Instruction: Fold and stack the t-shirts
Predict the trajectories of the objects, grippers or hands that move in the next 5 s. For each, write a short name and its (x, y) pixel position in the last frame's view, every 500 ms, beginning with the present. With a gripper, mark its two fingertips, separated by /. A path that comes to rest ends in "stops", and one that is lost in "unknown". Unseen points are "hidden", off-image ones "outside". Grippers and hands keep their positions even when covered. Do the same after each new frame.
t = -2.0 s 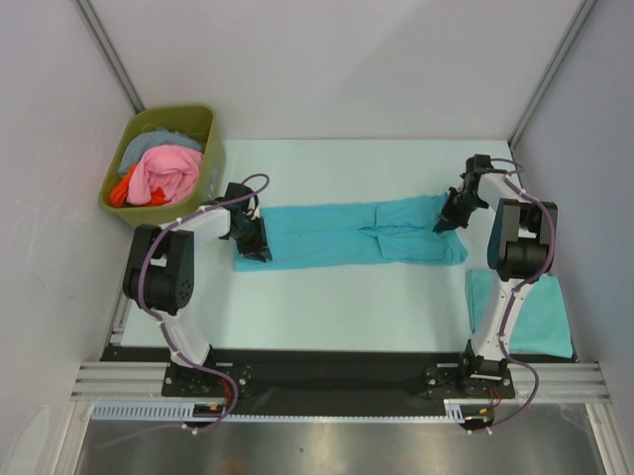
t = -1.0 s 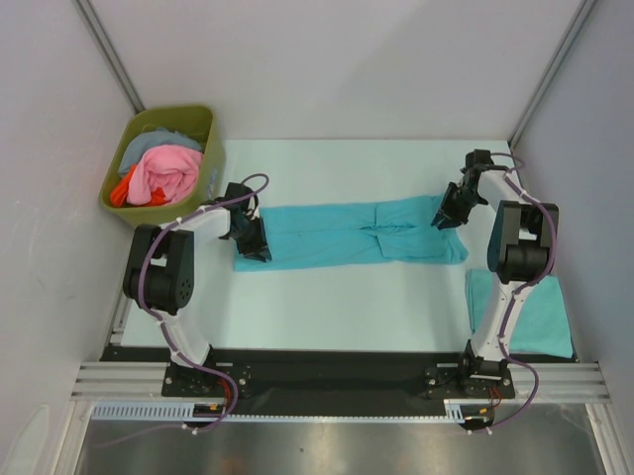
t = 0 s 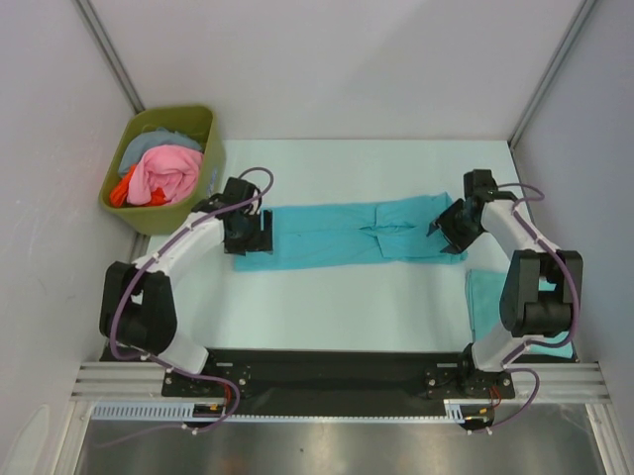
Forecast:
turquoise t-shirt: (352, 234) (352, 234) (352, 234) (354, 230) (356, 226) (357, 225) (363, 240) (369, 256) (375, 271) (370, 275) (361, 265)
robot's left gripper: (246, 253)/(271, 252) (254, 249)/(285, 248) (245, 248)/(277, 250) (263, 226)/(294, 231) (290, 213)/(317, 224) (298, 220)/(321, 232) (298, 250)/(324, 261) (339, 298)/(367, 307) (347, 289)/(377, 299) (293, 232)/(325, 233) (280, 262)/(308, 265)
robot's right gripper: (429, 236)/(441, 250) (390, 214)/(408, 237) (390, 218)/(410, 237) (394, 203)/(418, 216) (407, 186)/(434, 197) (404, 187)/(437, 198) (413, 219)/(446, 232) (409, 225)/(439, 237) (394, 208)/(423, 217) (377, 206)/(405, 211) (346, 195)/(375, 197)

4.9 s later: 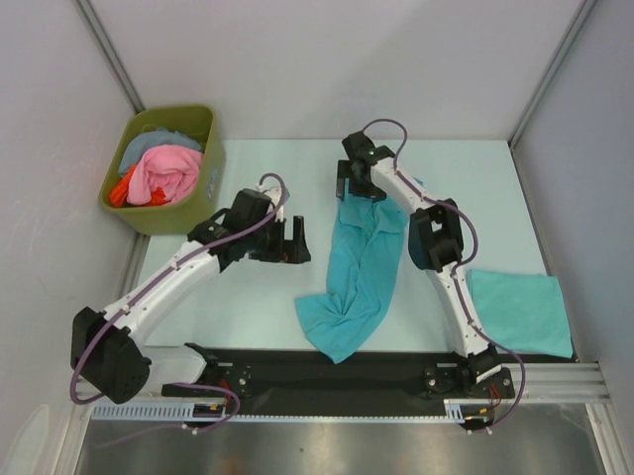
turquoise t-shirt: (361, 265) (361, 263) (361, 263) (361, 263) (361, 261) (362, 258) (360, 248) stops
robot's left gripper: (279, 256)/(309, 258) (290, 271)/(315, 274) (324, 212)/(341, 214) (331, 192)/(351, 191) (345, 189)/(359, 185) (355, 185)/(355, 185) (338, 163)/(346, 157) (297, 166)/(323, 160) (280, 254)/(302, 254) (287, 304)/(305, 303) (299, 308)/(313, 309)
robot's right gripper: (346, 199)/(374, 201) (389, 190)/(410, 197) (406, 205)/(426, 216) (405, 201)/(417, 210) (408, 193)/(416, 200) (405, 188)/(405, 188) (388, 163)/(389, 164) (416, 152)/(435, 170) (400, 256)/(418, 264) (385, 322)/(397, 330) (382, 331)/(392, 339)

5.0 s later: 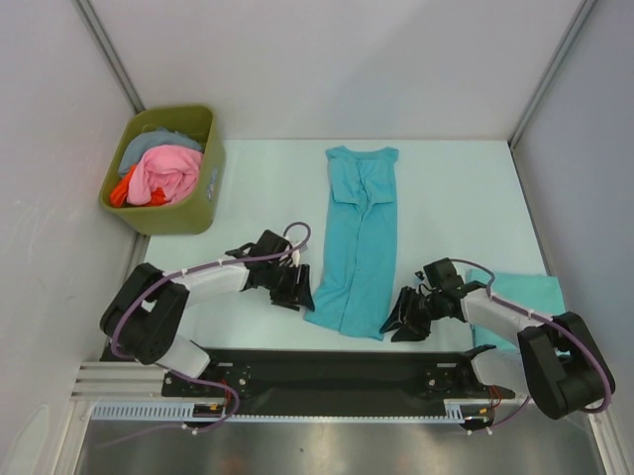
turquoise t-shirt: (359, 244) (358, 245) (358, 247) (357, 252) (358, 238) (359, 225) (358, 220) stops
robot's left gripper: (300, 308)/(314, 309) (310, 311)/(320, 312) (316, 315)/(316, 315) (321, 339)/(321, 339) (328, 312)/(328, 312) (332, 248)/(332, 248) (333, 229)/(333, 229) (331, 227)/(331, 227) (332, 223)/(332, 223) (320, 219)/(334, 214) (290, 216)/(309, 213)
robot's right gripper: (381, 331)/(391, 338) (377, 326)/(387, 335) (382, 335)/(382, 335) (389, 342)/(389, 342) (393, 322)/(393, 322) (394, 263)/(394, 263) (390, 235)/(390, 235) (389, 230)/(389, 230) (389, 224)/(389, 224) (390, 215)/(398, 221) (362, 242)/(380, 244)

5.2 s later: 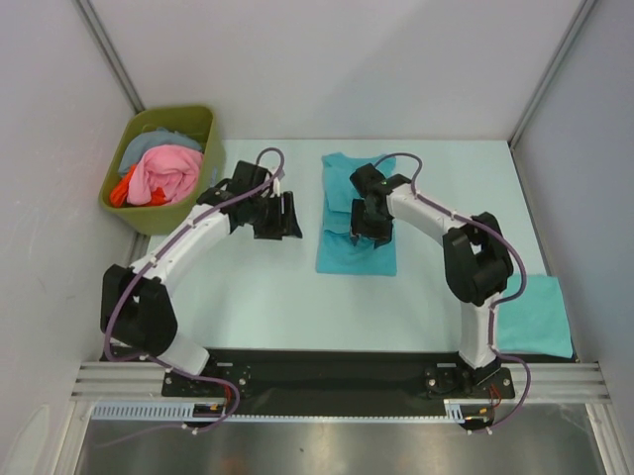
turquoise t-shirt: (358, 216) (358, 216) (358, 216) (358, 216) (358, 216) (358, 216) (358, 216) (358, 216) (352, 239) (349, 263) (349, 265)
robot's left gripper: (283, 236)/(301, 235) (283, 241)/(300, 240) (282, 242)/(302, 240) (297, 256)/(318, 253) (306, 274)/(322, 269) (313, 273)/(324, 269) (318, 271)/(326, 268) (322, 270)/(322, 270) (316, 298)/(316, 298) (309, 322)/(309, 322) (306, 331)/(306, 331)
robot's right gripper: (356, 244)/(375, 246) (354, 234)/(371, 236) (351, 193)/(369, 196) (373, 225)/(399, 230) (389, 266)/(401, 273) (385, 269)/(397, 278) (387, 267)/(397, 276) (391, 271)/(392, 273) (391, 294)/(391, 294) (392, 321)/(392, 321) (395, 333)/(395, 333)

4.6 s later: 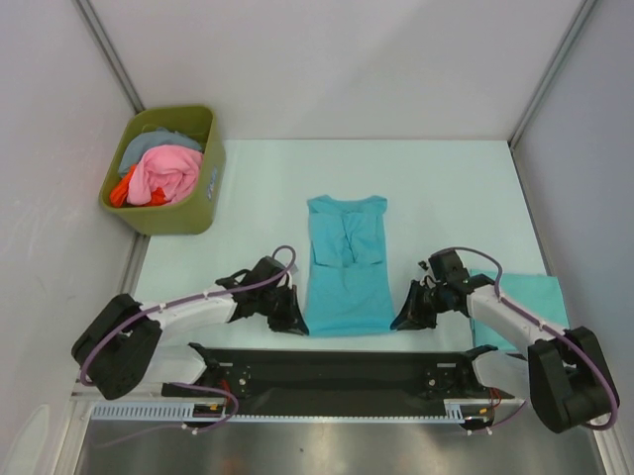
turquoise t-shirt: (349, 268) (349, 263) (347, 248) (346, 234) (351, 231) stops
robot's left gripper: (307, 332)/(307, 332) (309, 315)/(309, 315) (312, 230)/(312, 230) (315, 204)/(315, 204) (321, 207)/(321, 207) (305, 201)/(317, 195) (325, 179)/(330, 178) (344, 207)/(346, 206) (328, 200)/(330, 200) (324, 192)/(330, 189) (327, 237)/(329, 236)
robot's right gripper: (393, 327)/(393, 327) (396, 315)/(396, 315) (389, 226)/(389, 226) (384, 209)/(384, 209) (383, 196)/(383, 196) (376, 183)/(383, 190) (378, 193)/(378, 193) (352, 199)/(352, 199) (362, 195)/(362, 195) (369, 186)/(369, 186) (363, 236)/(363, 236)

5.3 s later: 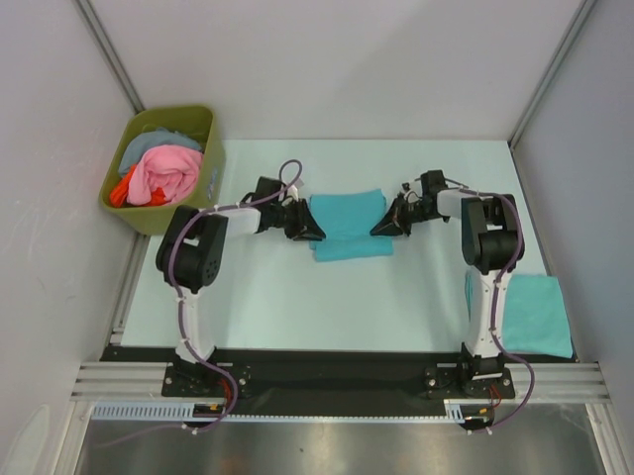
turquoise t-shirt: (351, 227) (351, 227) (351, 227) (351, 227) (351, 227) (351, 227) (351, 227) (351, 227) (369, 246) (391, 271) (413, 295)
robot's left gripper: (323, 238)/(326, 236) (336, 253)/(339, 252) (321, 262)/(329, 260) (308, 253)/(318, 252) (296, 274)/(307, 274) (293, 273)/(305, 272) (292, 274)/(304, 273) (287, 276)/(299, 275) (279, 279)/(292, 278) (273, 278)/(287, 279) (279, 277)/(292, 280)
robot's right gripper: (371, 233)/(371, 233) (361, 247)/(361, 247) (382, 242)/(384, 244) (377, 193)/(398, 201) (370, 192)/(390, 199) (366, 200)/(383, 203) (371, 202)/(390, 204) (365, 206)/(379, 208) (368, 209)/(368, 209) (375, 217)/(375, 217) (424, 272)/(424, 272)

